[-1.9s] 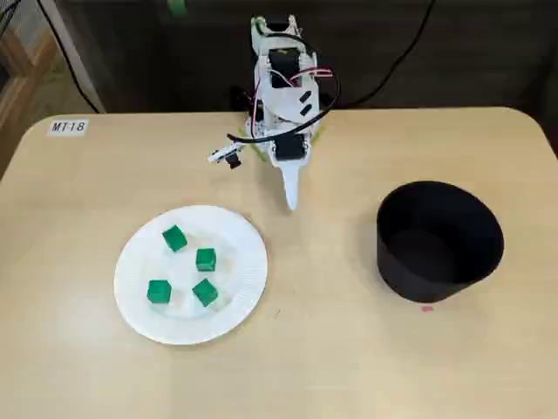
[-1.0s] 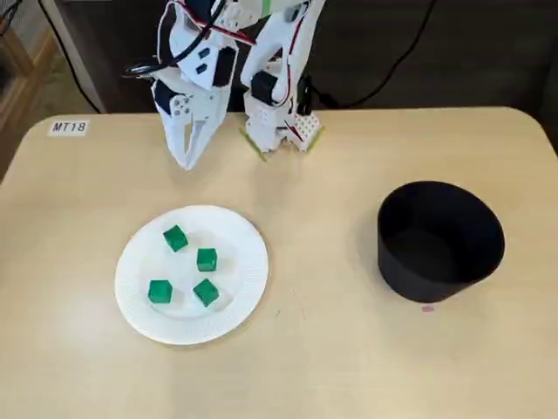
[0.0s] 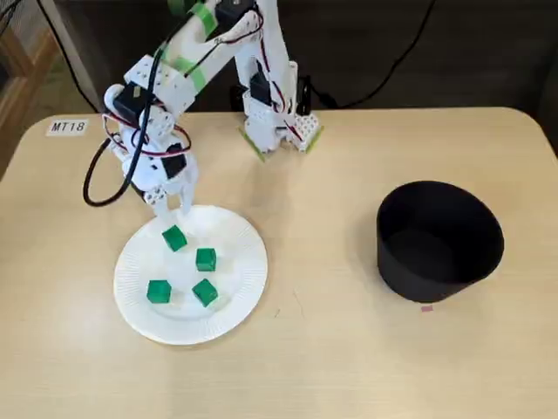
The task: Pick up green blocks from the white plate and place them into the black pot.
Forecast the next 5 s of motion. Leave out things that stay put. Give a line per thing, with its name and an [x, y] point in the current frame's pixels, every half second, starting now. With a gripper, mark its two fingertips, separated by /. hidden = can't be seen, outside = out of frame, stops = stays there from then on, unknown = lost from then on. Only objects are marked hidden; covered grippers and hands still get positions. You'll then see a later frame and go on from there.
green block: [174, 238] [170, 243] [165, 248] [234, 244] [351, 232] [445, 225] [443, 236] [445, 258] [446, 266] stops
gripper: [185, 210]/[175, 216] [189, 218]/[161, 238] [176, 244]/[165, 251] [165, 249]/[151, 251] [420, 226]/[428, 225] [446, 229]/[459, 231] [434, 223]/[480, 236] [362, 238]/[362, 238] [183, 235]/[183, 235] [173, 253]/[172, 258] [169, 256]/[158, 298]

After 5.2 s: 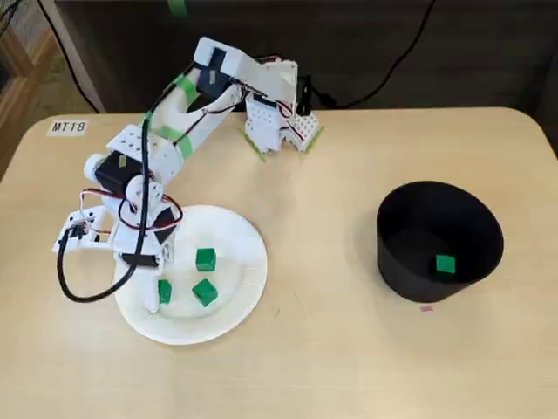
green block: [159, 292] [161, 291] [212, 275] [336, 237] [435, 219] [433, 267] [420, 247] stops
gripper: [168, 263]/[154, 306] [166, 279]/[158, 298] [153, 280]/[145, 292] [396, 193]/[404, 193] [442, 214]/[454, 216] [426, 216]/[464, 225] [284, 205]/[284, 205] [229, 192]/[228, 192] [224, 203]/[208, 206] [220, 216]/[190, 225] [224, 234]/[198, 242]

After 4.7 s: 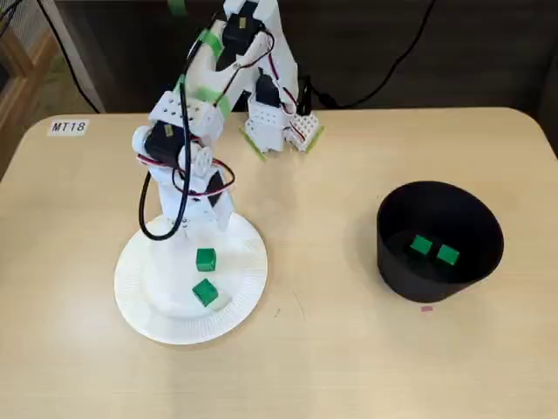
green block: [206, 259] [206, 259] [193, 266] [194, 261] [356, 223] [448, 211] [427, 239] [408, 271] stops
gripper: [222, 222]/[192, 231] [222, 243]/[198, 249] [215, 260]/[202, 263] [159, 271]/[143, 276] [441, 204]/[456, 201] [450, 219]/[463, 219] [429, 221]/[460, 223] [291, 225]/[291, 225] [239, 251]/[239, 251] [231, 255]/[199, 276] [216, 281]/[176, 310]

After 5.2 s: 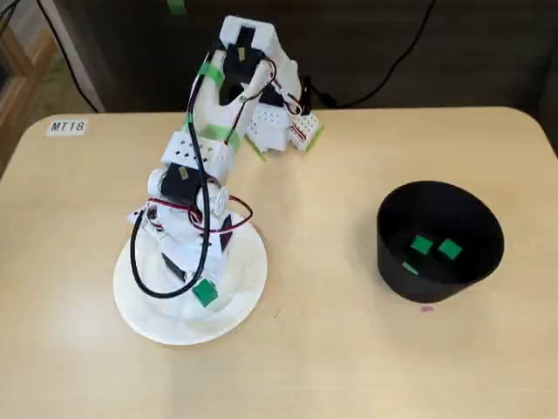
green block: [205, 292] [208, 292] [196, 305] [294, 266] [393, 227] [438, 228] [418, 264] stops
gripper: [211, 285]/[176, 312] [212, 285]/[197, 298] [195, 303]/[184, 313] [302, 247]/[303, 245] [450, 200]/[461, 197] [456, 213]/[486, 211] [421, 188]/[423, 188] [295, 164]/[295, 164] [293, 199]/[293, 199] [293, 208]/[293, 208] [293, 209]/[293, 209]

